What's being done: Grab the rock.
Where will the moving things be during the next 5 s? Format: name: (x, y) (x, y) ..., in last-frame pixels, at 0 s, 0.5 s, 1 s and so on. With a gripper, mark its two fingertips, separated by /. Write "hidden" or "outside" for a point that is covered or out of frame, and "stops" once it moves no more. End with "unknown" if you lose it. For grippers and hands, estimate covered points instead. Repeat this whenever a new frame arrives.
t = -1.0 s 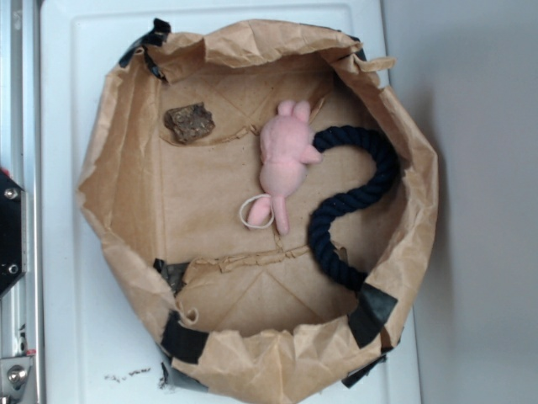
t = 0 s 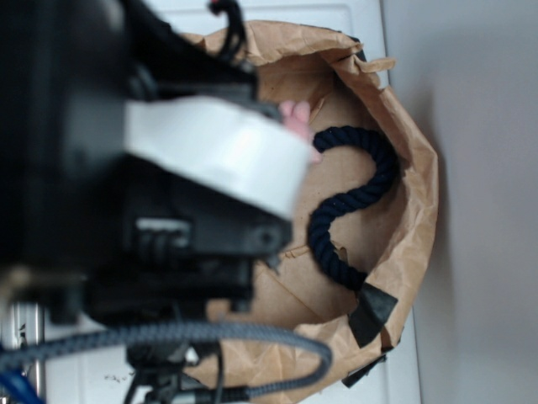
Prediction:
black robot gripper: (147, 173)/(231, 198) (204, 170)/(284, 198) (252, 158)/(326, 189) (248, 127)/(318, 159) (206, 93)/(274, 124) (186, 84)/(252, 113) (172, 94)/(235, 117) (167, 95)/(230, 114) (165, 102)/(229, 119) (167, 105)/(230, 120) (172, 105)/(231, 120)

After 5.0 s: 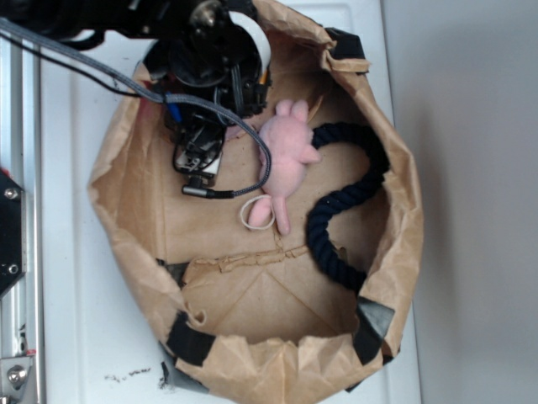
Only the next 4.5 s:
brown rock: hidden (188, 123) (185, 124) (185, 124) (185, 124) hidden hidden hidden hidden (177, 109)
black robot gripper: (172, 105)/(231, 120) (183, 98)/(243, 117) (172, 105)/(231, 120) (172, 95)/(230, 110) (168, 88)/(227, 107) (158, 107)/(216, 129) (151, 110)/(209, 131) (151, 106)/(206, 127) (151, 109)/(200, 126) (151, 95)/(200, 109)

